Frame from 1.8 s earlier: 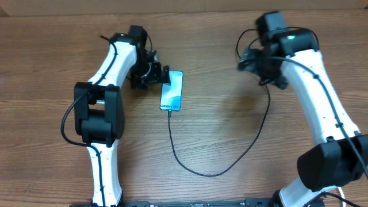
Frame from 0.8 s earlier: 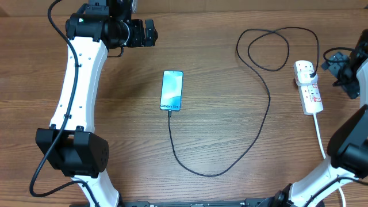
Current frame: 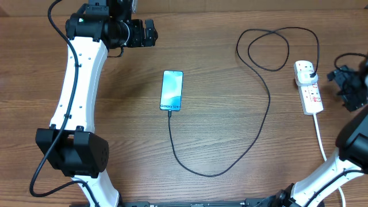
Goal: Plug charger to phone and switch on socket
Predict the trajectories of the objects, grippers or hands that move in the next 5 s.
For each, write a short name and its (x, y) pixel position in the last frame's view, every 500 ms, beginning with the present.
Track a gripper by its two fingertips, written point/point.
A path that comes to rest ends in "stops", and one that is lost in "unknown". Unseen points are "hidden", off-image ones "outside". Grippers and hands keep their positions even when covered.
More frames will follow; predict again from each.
robot's right gripper: (331, 82)/(346, 104) (320, 81)/(336, 103) (316, 86)/(332, 106) (317, 85)/(333, 106) (316, 85)/(333, 106) (316, 85)/(332, 106) (315, 86)/(332, 106) (310, 88)/(327, 109) (328, 76)/(347, 101) (290, 91)/(317, 109) (278, 130)/(305, 149)

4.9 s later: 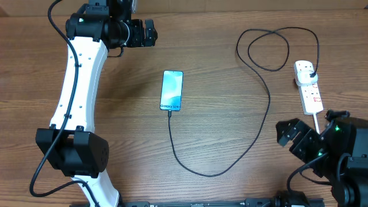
robot's right gripper: (279, 125)/(306, 143) (278, 132)/(305, 152) (278, 133)/(305, 152) (277, 131)/(305, 148) (267, 123)/(297, 131) (264, 127)/(292, 131) (261, 121)/(289, 119) (259, 116)/(286, 112) (257, 117)/(285, 111) (258, 115)/(286, 110) (255, 118)/(284, 114)

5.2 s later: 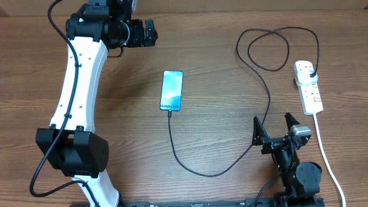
robot's left gripper: (130, 38)/(157, 35) (130, 38)/(157, 35) (130, 38)/(157, 35) (130, 38)/(157, 35) (130, 38)/(157, 35) (130, 38)/(157, 35) (121, 49)/(150, 46) (116, 73)/(145, 68) (108, 103)/(139, 99) (103, 122)/(135, 120) (104, 119)/(136, 119)

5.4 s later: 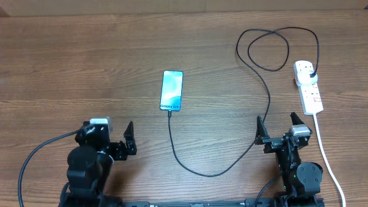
robot's left gripper: (99, 122)/(131, 122) (94, 120)/(127, 119) (87, 122)/(119, 117) (90, 119)/(121, 116) (97, 122)/(128, 121) stops

